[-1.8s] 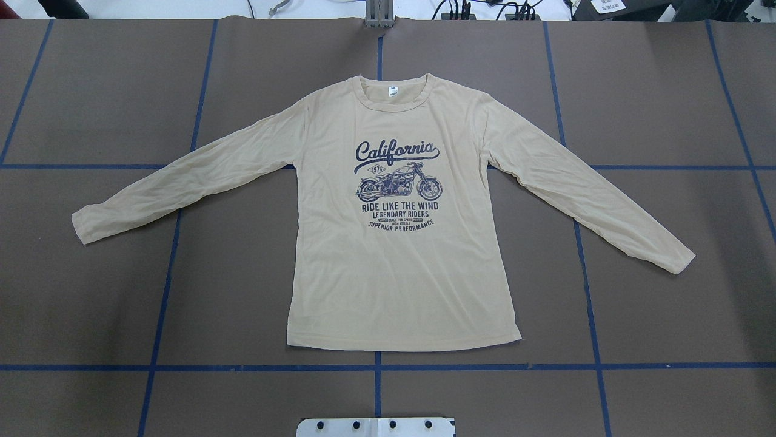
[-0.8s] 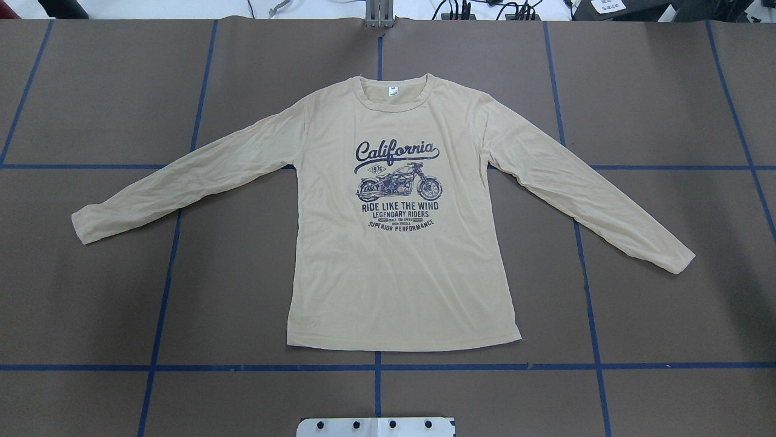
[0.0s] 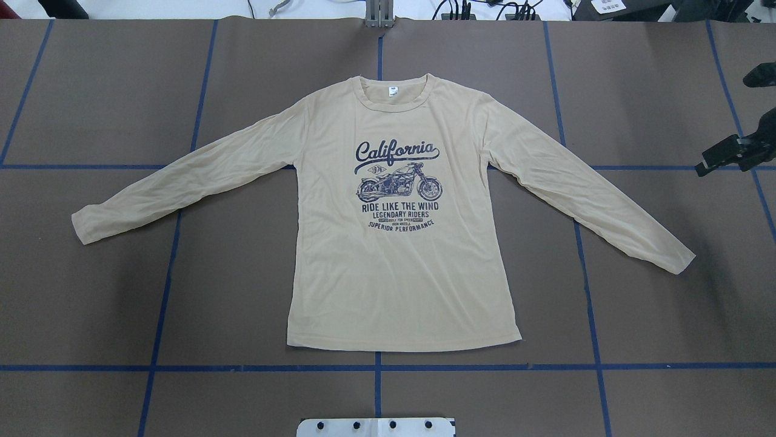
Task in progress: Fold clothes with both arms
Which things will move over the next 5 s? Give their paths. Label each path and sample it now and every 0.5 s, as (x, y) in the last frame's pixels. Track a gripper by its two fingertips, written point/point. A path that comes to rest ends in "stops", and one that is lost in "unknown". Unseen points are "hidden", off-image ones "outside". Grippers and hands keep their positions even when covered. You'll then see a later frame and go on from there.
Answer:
cream long-sleeve printed shirt: (393, 210) (393, 210) (393, 210) (393, 210) (393, 210) (392, 210) (392, 210) (388, 209) (383, 208) (376, 206) (372, 206)
robot's right gripper: (700, 172)/(740, 167) (652, 195)/(691, 195) (659, 235)/(701, 239) (659, 253)/(701, 255) (655, 258)/(698, 259) (657, 260)/(693, 261) (649, 252)/(664, 252) (636, 230)/(637, 231) (590, 147)/(591, 148) (509, 75)/(510, 75) (425, 53)/(426, 53)

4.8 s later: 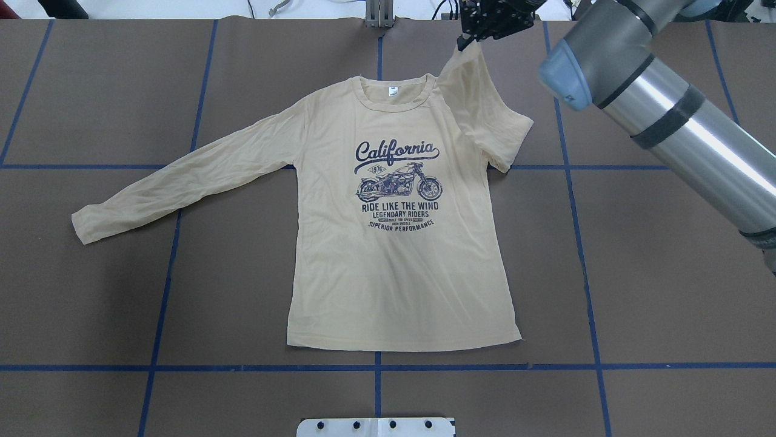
robot's right gripper: (460, 49)/(461, 49) (394, 73)/(395, 73) (363, 94)/(365, 94) (356, 114)/(359, 114) (326, 107)/(365, 106) (335, 109)/(378, 109) (346, 114)/(384, 113) (354, 120)/(383, 119) (344, 117)/(362, 116) (341, 120)/(341, 120) (314, 127)/(320, 127)

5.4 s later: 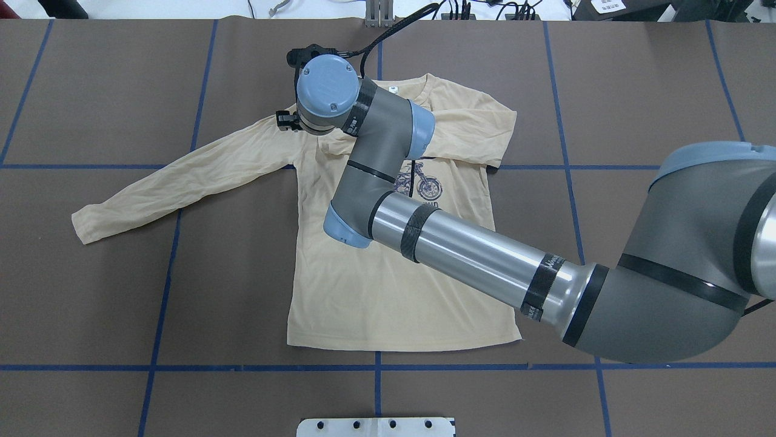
cream long-sleeve printed shirt: (367, 211) (367, 211) (367, 211) (367, 211) (368, 211) (368, 211) (369, 211) (370, 211) (373, 211) (382, 208) (391, 207)
robot's left gripper: outside outside/(10, 102) (44, 168)/(86, 166) (81, 218)/(123, 213) (71, 226)/(113, 222) (67, 228)/(107, 224) (79, 223)/(102, 221) (99, 218)/(101, 218) (125, 200)/(126, 200) (186, 106)/(188, 106) (274, 73)/(276, 71)
robot's right gripper: (300, 127)/(328, 125) (299, 114)/(343, 114) (368, 98)/(414, 101) (447, 94)/(496, 95) (455, 92)/(505, 93) (456, 92)/(507, 93) (459, 92)/(509, 94) (463, 95)/(513, 97) (479, 102)/(528, 103) (565, 116)/(614, 112) (624, 127)/(674, 119)

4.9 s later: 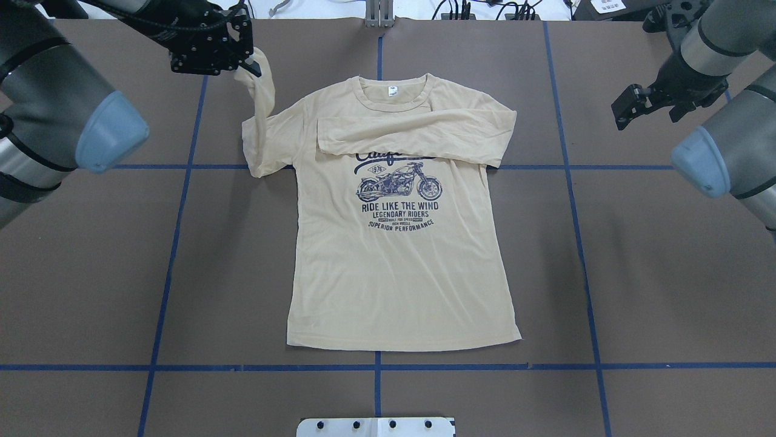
robot's left gripper: (260, 73)/(262, 72) (344, 82)/(346, 81) (353, 84)/(355, 83) (387, 121)/(388, 120) (415, 161)/(417, 160) (440, 168)/(467, 159) (434, 168)/(476, 154) (391, 172)/(435, 157) (318, 192)/(367, 180) (300, 193)/(350, 183) (299, 192)/(349, 182)
robot's right gripper: (620, 126)/(670, 119) (630, 128)/(680, 120) (630, 129)/(679, 120) (628, 129)/(678, 121) (627, 129)/(676, 121) (623, 127)/(672, 119) (615, 121)/(664, 114) (572, 145)/(622, 143) (517, 221)/(566, 221) (500, 291)/(544, 291) (490, 331)/(534, 329)

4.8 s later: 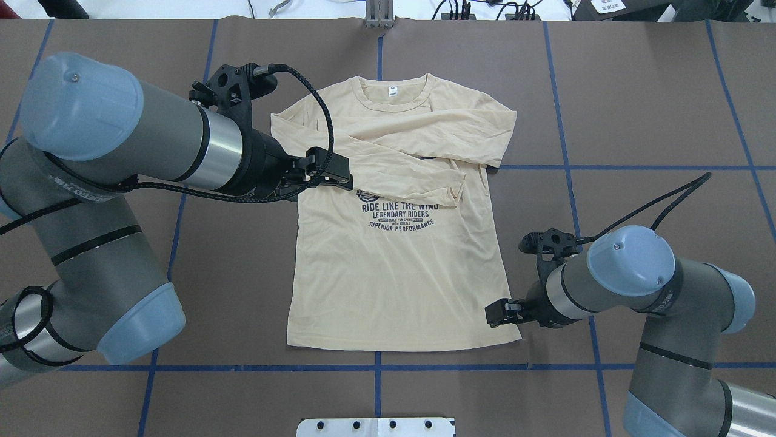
robot's left gripper: (299, 192)/(349, 182) (299, 192)/(349, 182) (299, 192)/(349, 182) (299, 192)/(349, 182) (298, 192)/(348, 181) (287, 202)/(337, 192) (284, 268)/(332, 261) (275, 306)/(321, 301) (272, 313)/(316, 309) (274, 328)/(316, 325) (278, 333)/(314, 330)
robot's right gripper: (493, 319)/(538, 318) (491, 336)/(532, 334) (496, 338)/(530, 337) (502, 339)/(521, 339) (508, 341)/(508, 341) (503, 339)/(504, 339) (504, 328)/(505, 328) (503, 324)/(504, 324) stops

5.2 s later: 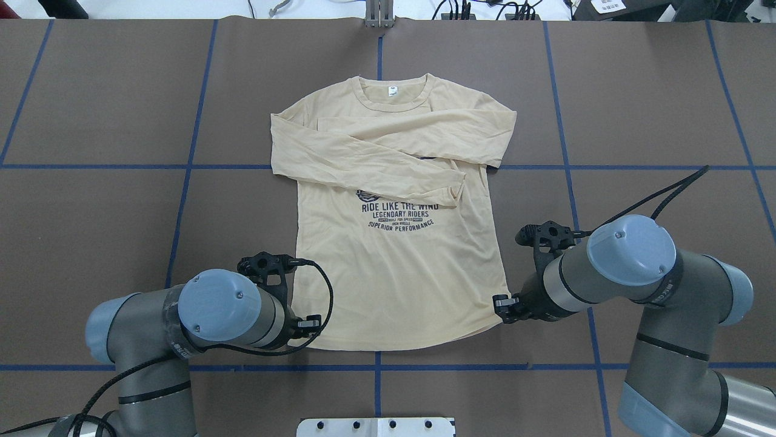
cream long-sleeve printed shirt: (395, 210) (395, 210) (394, 213) (392, 218) (396, 238) (397, 234) (396, 196) (392, 172) (393, 163) (395, 157) (395, 154)
robot's left gripper: (281, 333)/(311, 331) (290, 334)/(303, 333) (297, 346)/(298, 346) (288, 351)/(289, 351) (282, 360)/(283, 360) (283, 346)/(284, 346) (266, 253)/(268, 253) (248, 161)/(249, 161) (260, 130)/(261, 130) (279, 119)/(280, 119) (282, 103)/(283, 103)
robot's right gripper: (505, 318)/(506, 318) (506, 315)/(506, 315) (506, 314)/(507, 314) (511, 323)/(511, 323) (515, 373)/(516, 373) (513, 350)/(514, 350) (512, 244)/(513, 245) (507, 160)/(507, 160) (496, 102)/(497, 102) (482, 81)/(482, 81) (478, 81)/(479, 81)

